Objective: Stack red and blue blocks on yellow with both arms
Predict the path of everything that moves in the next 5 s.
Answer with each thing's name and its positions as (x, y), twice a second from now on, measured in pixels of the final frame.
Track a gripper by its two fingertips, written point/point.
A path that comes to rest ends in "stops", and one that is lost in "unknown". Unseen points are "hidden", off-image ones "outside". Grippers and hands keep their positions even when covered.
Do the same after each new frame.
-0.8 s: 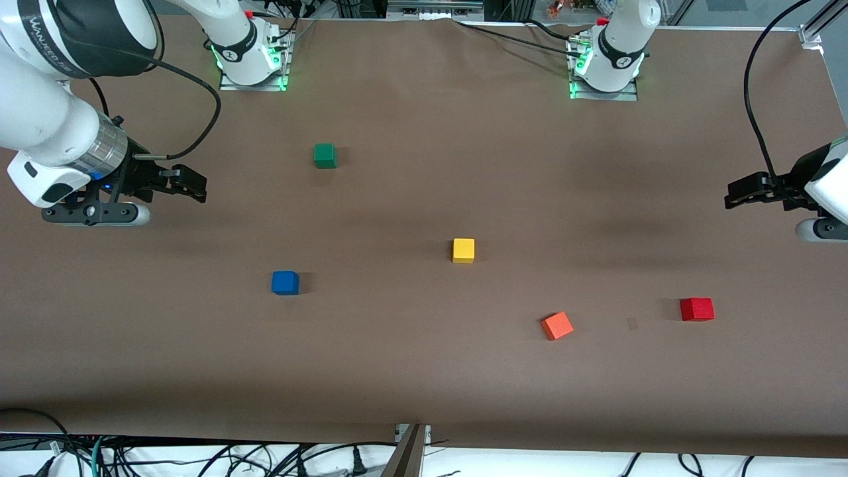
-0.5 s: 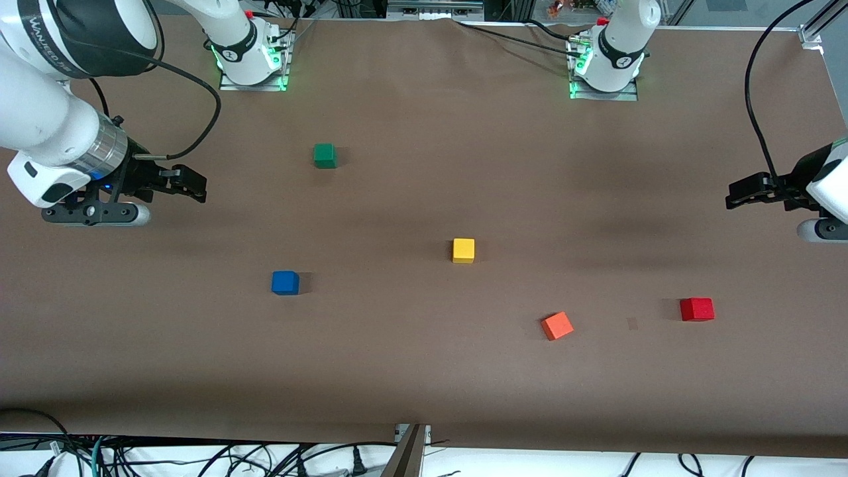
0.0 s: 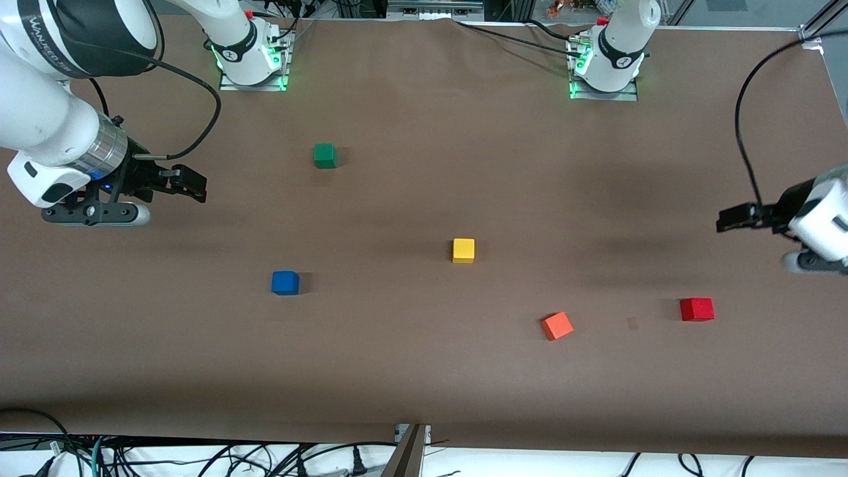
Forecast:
red block: (697, 309) (697, 309) (697, 309) (697, 309) (697, 309) (687, 313) (638, 315) (562, 303) hidden hidden hidden
robot's left gripper: (719, 228)/(770, 229) (701, 282)/(745, 284) (701, 313)/(741, 317) (688, 313)/(725, 317) (686, 305)/(720, 308) (682, 310)/(703, 313) (634, 312)/(657, 317) (529, 286)/(552, 289) (484, 258)/(506, 261) (463, 246)/(485, 249) (456, 238)/(477, 242)
robot's right gripper: (152, 198)/(201, 198) (152, 198)/(201, 198) (152, 198)/(201, 198) (152, 198)/(201, 198) (152, 198)/(202, 198) (152, 200)/(202, 196) (158, 201)/(208, 195) (181, 224)/(227, 218) (214, 251)/(255, 245) (247, 272)/(285, 268) (267, 286)/(302, 281)

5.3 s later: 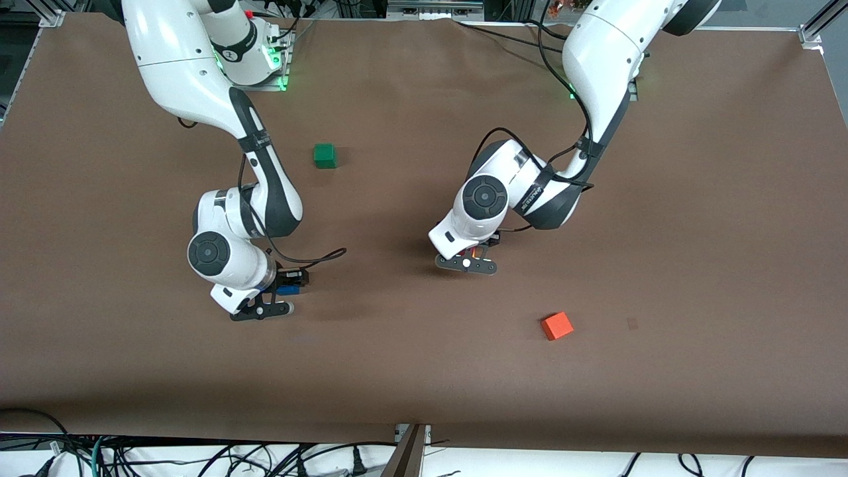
blue block: (285, 282) (286, 283) (286, 277) (284, 259) (283, 242) (364, 234) (447, 217) (466, 227) (466, 235) stops
robot's left gripper: (453, 239)/(474, 242) (453, 241)/(474, 244) (455, 238)/(476, 241) (453, 240)/(483, 242) (523, 261)/(567, 256) (643, 291)/(687, 282) (713, 255)/(764, 250) (724, 197)/(779, 194) (719, 202)/(771, 198) stops
robot's right gripper: (272, 286)/(300, 283) (277, 288)/(297, 285) (270, 282)/(292, 279) (244, 255)/(268, 251) (246, 243)/(271, 240) (350, 238)/(375, 239) (430, 221)/(453, 223) (454, 227)/(477, 229) (457, 237)/(480, 238) (456, 238)/(478, 238) (445, 235)/(484, 236)

